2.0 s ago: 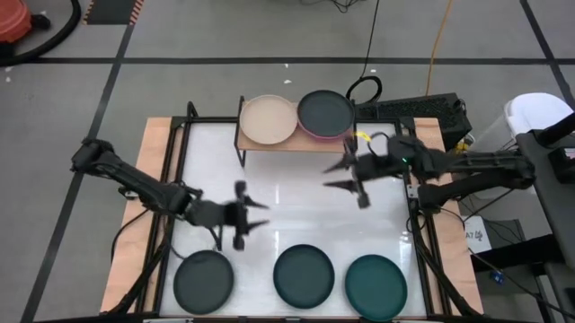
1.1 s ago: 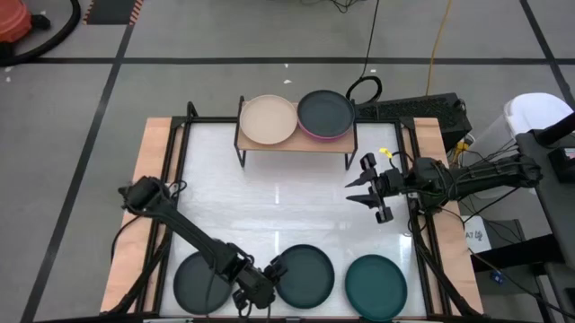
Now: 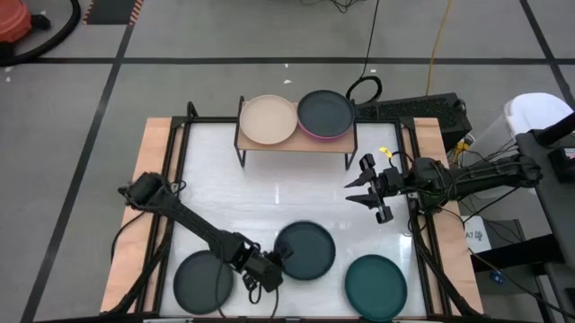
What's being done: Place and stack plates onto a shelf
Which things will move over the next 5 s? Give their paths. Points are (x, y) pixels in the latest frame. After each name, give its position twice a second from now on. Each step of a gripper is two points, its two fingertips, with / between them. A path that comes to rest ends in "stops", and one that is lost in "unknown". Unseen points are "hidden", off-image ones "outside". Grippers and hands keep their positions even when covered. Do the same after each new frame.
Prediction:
dark blue plate: (305, 250) (289, 170) (273, 115) (270, 114) (269, 120) stops
robot's left gripper: (284, 267)/(284, 267) (274, 194)/(273, 195) (262, 136)/(262, 137) (262, 136)/(261, 137) (261, 136)/(260, 141) (259, 132)/(258, 140) (251, 130)/(252, 138) (248, 148)/(250, 157) (251, 161)/(252, 169) stops
robot's right gripper: (346, 197)/(344, 188) (343, 193)/(341, 184) (340, 187)/(340, 179) (340, 187)/(340, 179) (340, 188)/(340, 179) (340, 188)/(340, 179) (340, 187)/(340, 179) (340, 201)/(339, 193) (354, 238)/(351, 232) (357, 257)/(354, 250) (355, 256)/(353, 249)

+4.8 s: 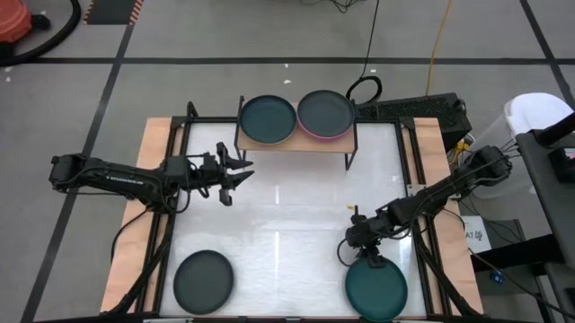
teal green plate: (376, 289) (372, 286) (369, 284) (352, 255) (312, 185) (287, 139) (270, 109) (269, 118) stops
robot's left gripper: (253, 163)/(254, 172) (254, 164)/(255, 172) (254, 165)/(255, 173) (254, 166)/(255, 174) (244, 161)/(245, 170) (241, 158)/(243, 166) (242, 161)/(244, 169) (242, 162)/(244, 170) (244, 174)/(246, 181) (236, 215)/(234, 222) (225, 242)/(222, 249)
robot's right gripper: (356, 257)/(354, 250) (361, 263)/(358, 256) (359, 258)/(357, 253) (347, 236)/(347, 235) (322, 162)/(322, 162) (302, 88)/(302, 88) (290, 88)/(290, 88) (286, 93)/(288, 91) (300, 112)/(301, 105) (330, 159)/(330, 151) (336, 173)/(335, 165)

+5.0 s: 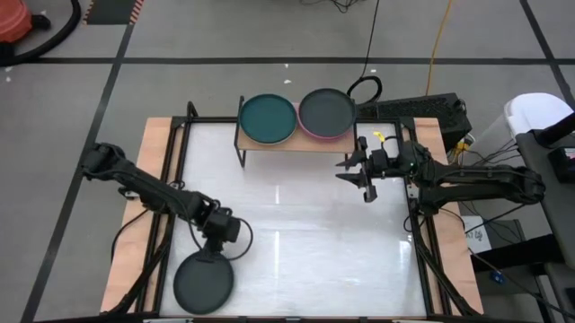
dark gray plate: (203, 282) (203, 282) (206, 283) (234, 241) (257, 148) (266, 114) (268, 113) (268, 115) stops
robot's left gripper: (225, 242)/(222, 249) (226, 250)/(223, 258) (220, 254)/(219, 257) (236, 224)/(236, 224) (241, 120)/(241, 121) (249, 92)/(249, 92) (247, 96)/(248, 97) (249, 97)/(252, 100) (236, 77)/(241, 84) (215, 108)/(215, 109) (217, 148)/(217, 148)
robot's right gripper: (336, 173)/(335, 165) (336, 175)/(334, 166) (335, 175)/(334, 166) (335, 175)/(334, 166) (335, 175)/(334, 167) (335, 176)/(333, 168) (334, 177)/(333, 169) (334, 178)/(333, 169) (338, 178)/(337, 169) (359, 171)/(360, 163) (365, 175)/(366, 167)

